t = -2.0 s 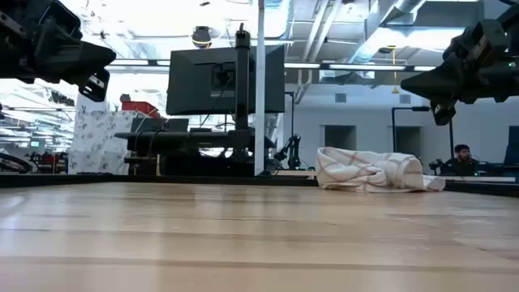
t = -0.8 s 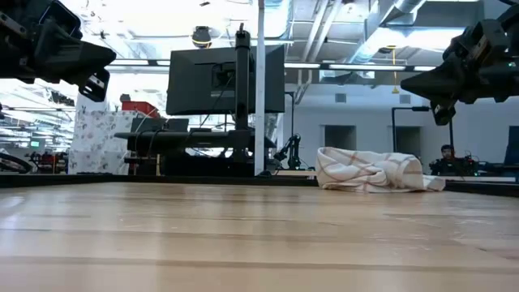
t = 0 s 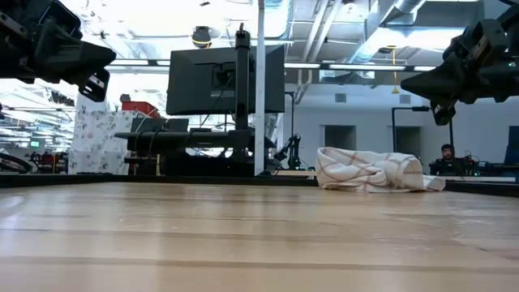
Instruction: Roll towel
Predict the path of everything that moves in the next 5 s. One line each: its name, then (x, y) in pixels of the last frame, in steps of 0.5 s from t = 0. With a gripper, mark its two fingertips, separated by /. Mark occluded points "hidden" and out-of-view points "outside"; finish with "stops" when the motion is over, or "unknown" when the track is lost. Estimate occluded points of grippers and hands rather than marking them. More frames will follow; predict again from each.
white towel with red checks: (376, 171) (376, 171) (376, 171) (376, 171) (376, 171) (376, 171) (376, 171) (367, 168) (356, 170) (347, 173) (347, 173)
robot's right gripper: (401, 87)/(401, 87) (401, 87)/(401, 87) (400, 88)/(400, 88) (400, 85)/(400, 85) (395, 88)/(395, 88) (399, 145)/(399, 145) (419, 160)/(419, 160) (359, 143)/(359, 143) (300, 111)/(300, 111) (374, 126)/(374, 126) (360, 157)/(363, 150)

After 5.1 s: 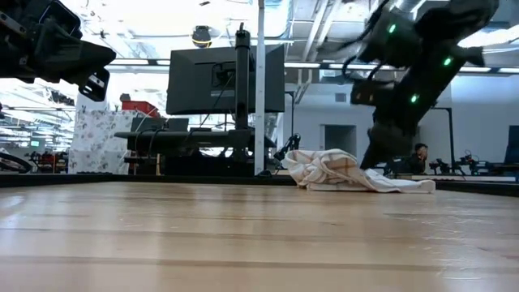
white towel with red checks: (347, 173) (347, 172) (347, 169) (342, 165) (328, 157) (321, 151) (322, 152) (322, 151) (322, 146) (323, 134) (305, 143)
robot's left gripper: (111, 57)/(110, 57) (111, 57)/(110, 57) (111, 57)/(110, 57) (133, 27)/(133, 26) (190, 66)/(190, 66) (280, 109)/(286, 104) (308, 132)/(324, 122) (304, 133)/(320, 122) (289, 139)/(289, 139) (245, 63)/(245, 63) (239, 63)/(239, 63)
robot's right gripper: (361, 167)/(365, 156) (353, 167)/(358, 162) (345, 155)/(345, 155) (340, 146)/(340, 146) (311, 111)/(311, 111) (311, 102)/(311, 102) (314, 104)/(314, 104) (314, 104)/(314, 104) (316, 104)/(316, 104) (325, 70)/(325, 70) (345, 75)/(346, 84)

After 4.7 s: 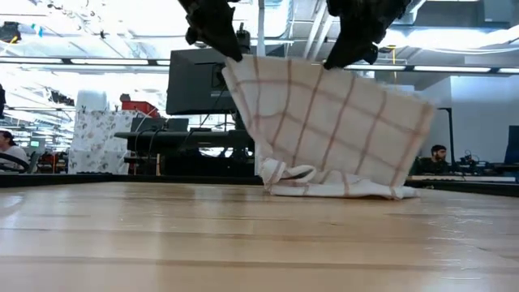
white towel with red checks: (323, 128) (293, 153) (293, 153) (293, 152) (298, 147) (308, 129) (310, 116) (321, 116) (362, 119) (385, 127) (372, 134)
robot's left gripper: (240, 58)/(240, 58) (239, 63)/(239, 63) (239, 62)/(239, 62) (239, 62)/(239, 62) (236, 64)/(236, 64) (225, 37)/(225, 37) (230, 33)/(230, 33) (224, 41)/(224, 41) outside (249, 46)/(252, 41) (311, 71)/(322, 65)
robot's right gripper: (327, 68)/(328, 71) (365, 65)/(362, 81) (366, 156)/(360, 151) (366, 212)/(363, 197) (383, 206)/(383, 206) (386, 92)/(386, 92) (370, 58)/(370, 58) (351, 50)/(351, 50) (351, 1)/(351, 1) (346, 12)/(346, 12) (345, 26)/(345, 26)

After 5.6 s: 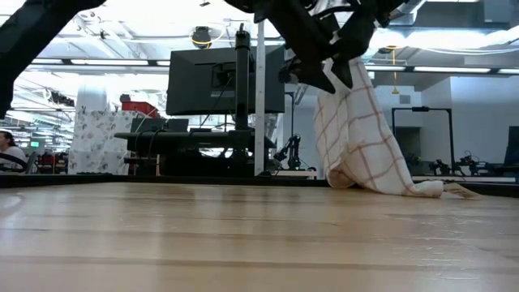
white towel with red checks: (365, 136) (365, 136) (364, 135) (362, 138) (346, 149) (352, 138) (350, 139) (341, 143) (331, 146) stops
robot's left gripper: (334, 87)/(349, 83) (342, 85)/(357, 78) (325, 113)/(339, 111) (330, 88)/(342, 86) (326, 105)/(341, 102) (311, 74)/(324, 71) (239, 65)/(248, 58) (277, 92)/(287, 83) (274, 103)/(286, 99) (254, 125)/(266, 119) (264, 142)/(275, 138)
robot's right gripper: (339, 35)/(339, 35) (339, 34)/(339, 34) (338, 34)/(338, 34) (341, 50)/(341, 50) (322, 75)/(322, 75) (328, 43)/(328, 43) (329, 38)/(329, 38) (288, 50)/(288, 50) (285, 59)/(285, 59) stops

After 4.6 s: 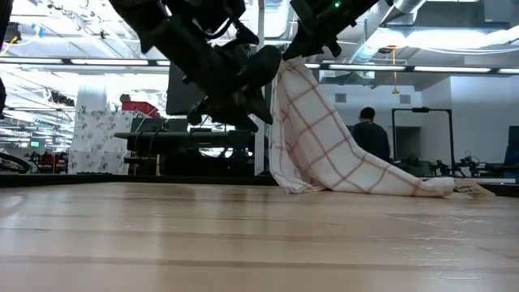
white towel with red checks: (332, 146) (332, 146) (329, 132) (327, 117) (324, 103) (297, 85) (284, 74) (265, 77) (260, 91) (256, 91) (254, 105)
robot's left gripper: (259, 125)/(271, 119) (264, 145)/(276, 141) (270, 163)/(281, 160) (280, 175)/(280, 175) (223, 60)/(223, 60) (204, 13)/(204, 13) outside outside (190, 10)/(190, 10) (188, 6)/(188, 6) (163, 32)/(163, 32)
robot's right gripper: (286, 58)/(286, 58) (285, 58)/(285, 58) (285, 58)/(285, 58) (289, 52)/(289, 52) outside outside outside outside outside outside (355, 16)/(355, 16)

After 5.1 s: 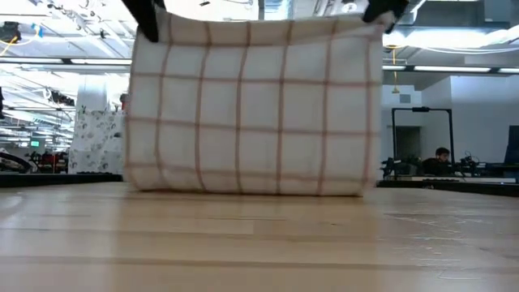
white towel with red checks: (254, 109) (259, 125) (289, 194) (289, 194) (287, 196) (285, 198) (281, 199) (274, 200) (268, 201) (262, 204) (259, 209)
robot's left gripper: (157, 41)/(157, 41) (127, 68)/(126, 67) (141, 23)/(131, 1) (182, 119)/(176, 114) (166, 169)/(157, 167) (71, 154)/(45, 141) (208, 135)/(213, 134) (172, 175)/(180, 172) (154, 200)/(166, 196) (110, 150)/(114, 129) (56, 140)/(53, 121)
robot's right gripper: (366, 24)/(366, 24) (414, 40)/(412, 48) outside/(422, 21) (397, 44)/(383, 67) (381, 133)/(375, 144) (371, 197)/(366, 201) (361, 190)/(357, 196) (357, 189)/(354, 196) (351, 189)/(350, 195) (342, 183)/(340, 188) (331, 149)/(325, 161)

